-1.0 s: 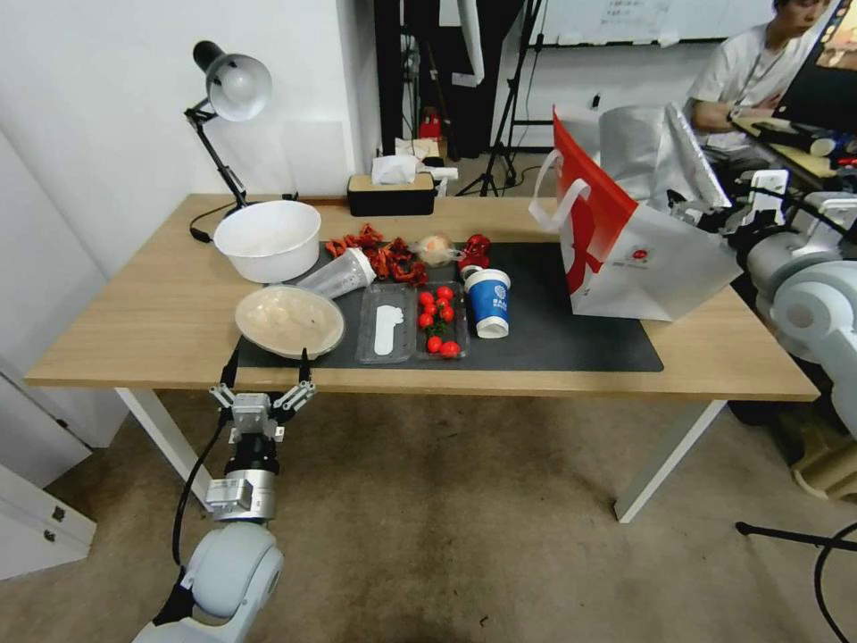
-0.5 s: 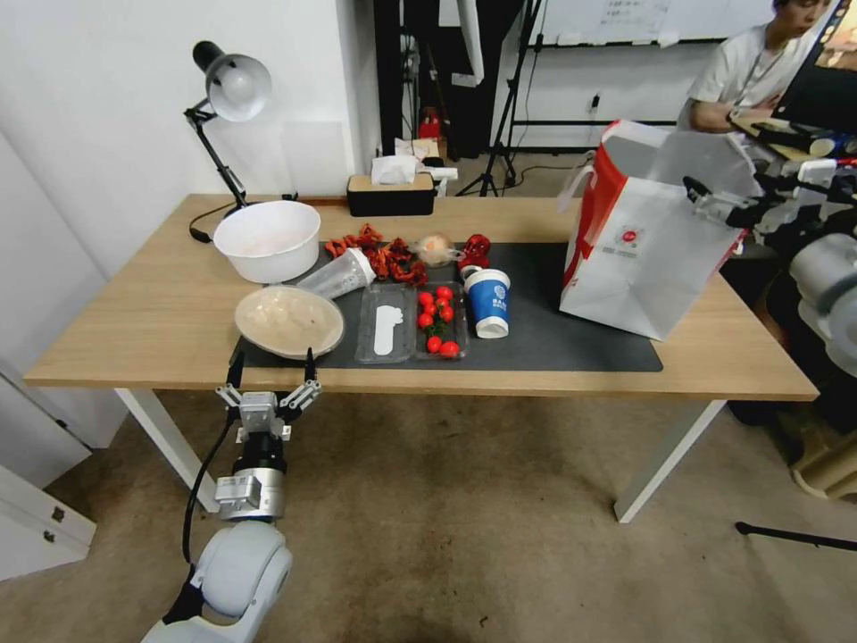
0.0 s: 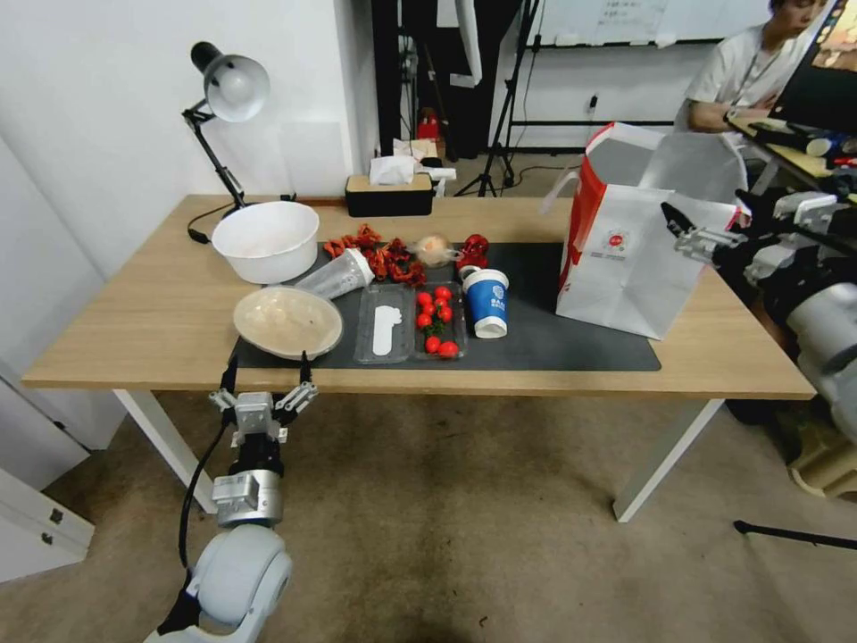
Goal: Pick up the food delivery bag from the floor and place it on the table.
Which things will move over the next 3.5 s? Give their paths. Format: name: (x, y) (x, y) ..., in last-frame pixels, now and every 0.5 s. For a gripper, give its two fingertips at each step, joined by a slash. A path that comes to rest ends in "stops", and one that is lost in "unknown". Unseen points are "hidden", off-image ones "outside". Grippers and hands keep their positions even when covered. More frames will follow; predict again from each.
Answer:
robot's left gripper: (236, 358)/(303, 352) (209, 367)/(279, 357) (215, 369)/(285, 359) (226, 367)/(296, 358) (231, 371)/(302, 365) (232, 376)/(303, 368) (230, 380)/(302, 375) (230, 379)/(302, 376)
robot's right gripper: (735, 194)/(662, 206) (695, 242)/(624, 255) (662, 326)/(591, 336) (628, 377)/(557, 382) (595, 396)/(525, 401) (584, 400)/(515, 404) (584, 397)/(515, 403) (591, 390)/(521, 398)

